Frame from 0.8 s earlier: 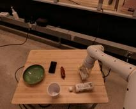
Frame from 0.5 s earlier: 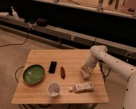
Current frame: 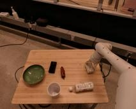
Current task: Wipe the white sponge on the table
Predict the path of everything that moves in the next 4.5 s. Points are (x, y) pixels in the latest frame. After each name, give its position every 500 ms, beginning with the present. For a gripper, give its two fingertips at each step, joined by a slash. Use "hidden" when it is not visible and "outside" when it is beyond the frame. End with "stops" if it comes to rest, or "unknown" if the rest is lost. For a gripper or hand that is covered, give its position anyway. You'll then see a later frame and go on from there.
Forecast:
white sponge: (90, 68) (82, 63) (77, 65) (72, 68) (70, 72) (76, 74) (82, 76) (87, 73) (90, 70) (88, 66)
robot's right gripper: (93, 69)/(87, 66) (85, 65)/(79, 62) (75, 63)/(69, 62) (70, 66)/(64, 65) (72, 73)/(66, 72) (78, 75)/(72, 73) (86, 78)/(79, 74) (91, 75)/(85, 72) (93, 71)/(87, 68) (90, 67)/(84, 64)

